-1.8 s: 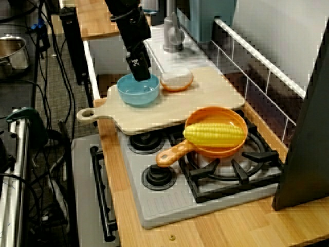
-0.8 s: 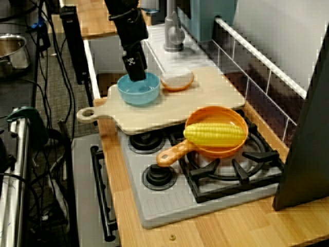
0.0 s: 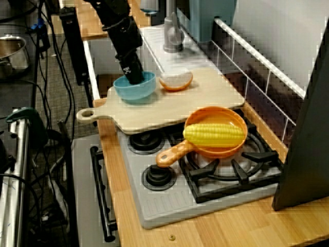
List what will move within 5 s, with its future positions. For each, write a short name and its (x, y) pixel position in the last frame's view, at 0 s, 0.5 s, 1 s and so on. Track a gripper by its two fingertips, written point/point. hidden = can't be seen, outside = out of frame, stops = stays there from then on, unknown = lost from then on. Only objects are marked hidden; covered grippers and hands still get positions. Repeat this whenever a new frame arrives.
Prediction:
blue bowl: (135, 86) (131, 79) (134, 73) (145, 69) (162, 68) (183, 75) (192, 82) (197, 84) (198, 87) (199, 90) (199, 91)
black robot gripper: (136, 83)/(137, 77) (134, 76)/(135, 70) (137, 70)/(138, 64) (148, 65)/(148, 59) (165, 66)/(166, 60) (186, 70)/(186, 64) (194, 78)/(194, 71) (197, 78)/(197, 72) (193, 75)/(193, 66) (189, 72)/(189, 61) (174, 60)/(176, 50)

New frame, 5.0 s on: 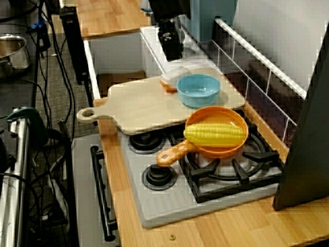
white and orange toy sushi: (176, 79) (175, 80) (175, 80) (175, 80) (175, 80) (175, 80) (175, 80) (175, 80) (174, 80) (172, 80) (169, 81)
black robot gripper: (174, 60)/(176, 50) (161, 55)/(162, 46) (154, 60)/(155, 51) (164, 57)/(163, 50) (175, 55)/(170, 50) (192, 55)/(182, 53) (203, 61)/(190, 59) (203, 69)/(191, 66) (202, 74)/(189, 70) (197, 74)/(182, 69) (190, 71)/(177, 67)

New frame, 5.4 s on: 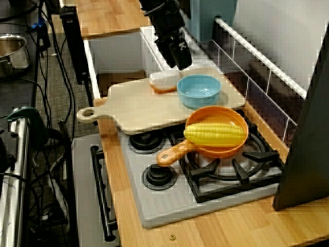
white and orange toy sushi: (166, 82) (163, 82) (162, 82) (162, 82) (161, 81) (160, 80) (158, 81) (156, 82) stops
black robot gripper: (185, 68)/(173, 66) (181, 69)/(169, 67) (179, 69)/(167, 67) (178, 70)/(166, 68) (178, 71)/(166, 68) (177, 72)/(165, 69) (178, 68)/(166, 66) (180, 64)/(168, 62) (182, 63)/(169, 62) (182, 70)/(169, 68) (182, 77)/(170, 74)

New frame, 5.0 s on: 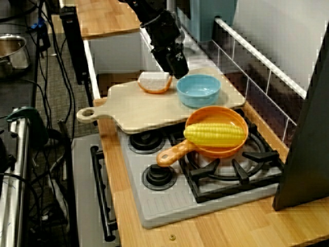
white and orange toy sushi: (155, 82) (154, 82) (154, 82) (154, 82) (153, 82) (153, 84) (153, 84) (152, 82) (152, 78) (152, 69) (153, 61)
black robot gripper: (182, 77)/(170, 74) (178, 78)/(165, 74) (174, 79)/(161, 74) (170, 78)/(157, 73) (166, 77)/(154, 71) (159, 81)/(147, 74) (158, 79)/(147, 73) (161, 83)/(150, 75) (163, 83)/(153, 73) (163, 74)/(153, 65) (163, 66)/(153, 57)

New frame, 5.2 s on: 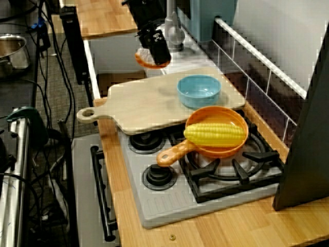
white and orange toy sushi: (153, 58) (167, 58) (188, 63) (201, 82) (202, 88) stops
black robot gripper: (163, 63)/(153, 54) (178, 64)/(167, 54) (199, 69)/(188, 59) (212, 88)/(199, 77) (205, 88)/(191, 77) (188, 75)/(178, 67) (171, 62)/(164, 56) (166, 79)/(165, 69) (162, 90)/(166, 78) (160, 111)/(167, 97) (160, 139)/(167, 122)

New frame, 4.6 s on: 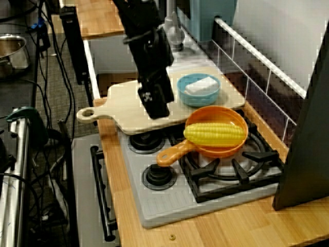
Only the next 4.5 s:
black robot gripper: (160, 117)/(167, 102) (160, 144)/(167, 127) (163, 153)/(169, 135) (168, 159)/(172, 140) (174, 164)/(176, 145) (178, 163)/(180, 142) (179, 162)/(180, 142) (181, 164)/(181, 144) (180, 167)/(179, 148) (182, 161)/(179, 150)

